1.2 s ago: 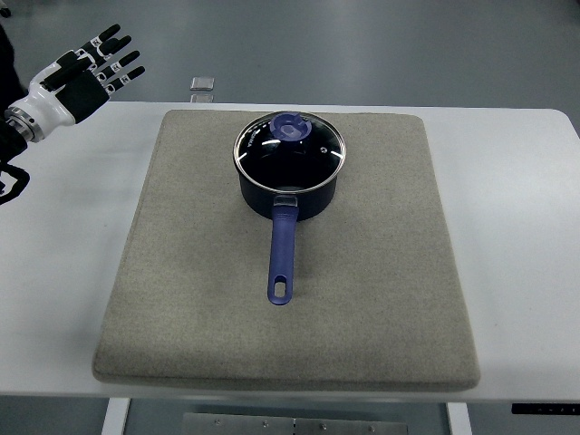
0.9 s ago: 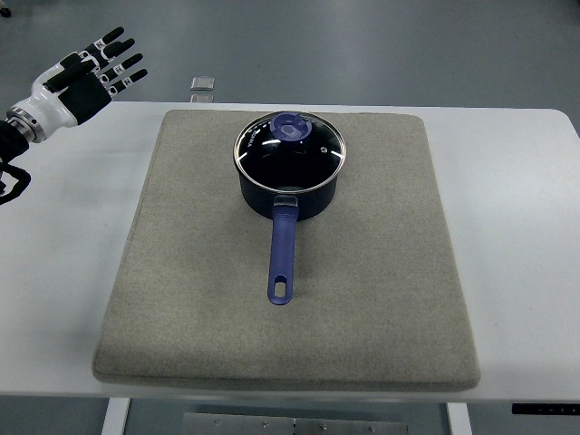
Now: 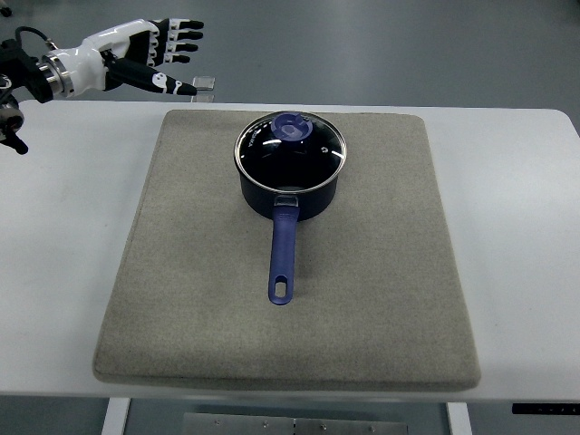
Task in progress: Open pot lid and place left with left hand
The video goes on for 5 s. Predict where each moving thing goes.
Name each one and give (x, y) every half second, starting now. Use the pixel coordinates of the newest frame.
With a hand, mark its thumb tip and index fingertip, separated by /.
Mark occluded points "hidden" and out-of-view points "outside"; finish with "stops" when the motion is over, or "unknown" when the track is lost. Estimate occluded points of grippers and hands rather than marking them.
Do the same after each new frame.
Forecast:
glass pot lid with blue knob: (290, 151) (290, 151) (290, 151) (290, 151) (290, 143) (284, 105) (206, 82) (176, 141) (178, 163) (181, 168) (183, 172)
black and white five-fingered robot hand: (195, 91)/(202, 24) (245, 125)/(286, 61) (260, 137)/(319, 98) (271, 144)/(319, 119) (273, 135)/(306, 113) (267, 99)/(293, 78) (188, 77)/(212, 59) (161, 137)/(183, 119) (166, 153)/(184, 131) (183, 114)/(190, 68) (198, 82)/(195, 15)

